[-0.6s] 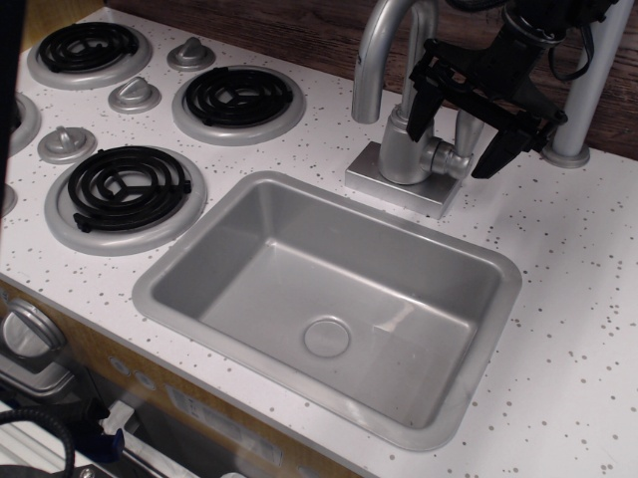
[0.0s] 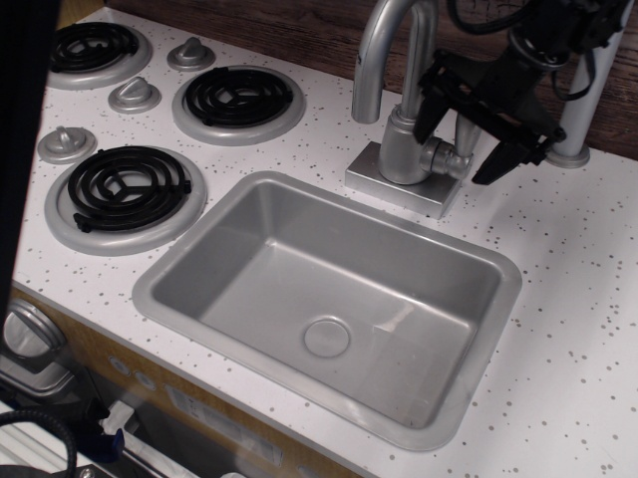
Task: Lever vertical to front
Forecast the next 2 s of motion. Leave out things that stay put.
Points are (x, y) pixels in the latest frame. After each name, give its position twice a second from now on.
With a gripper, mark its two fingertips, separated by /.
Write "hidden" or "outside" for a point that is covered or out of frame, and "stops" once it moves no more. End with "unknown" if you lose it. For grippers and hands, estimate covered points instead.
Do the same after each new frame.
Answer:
silver faucet lever: (465, 139) (465, 139) (465, 139) (458, 154) (451, 168)
black robot gripper: (420, 140)/(480, 181) (442, 109)/(499, 152) (455, 107)/(493, 136) (440, 141)/(477, 164) (426, 175)/(461, 192)

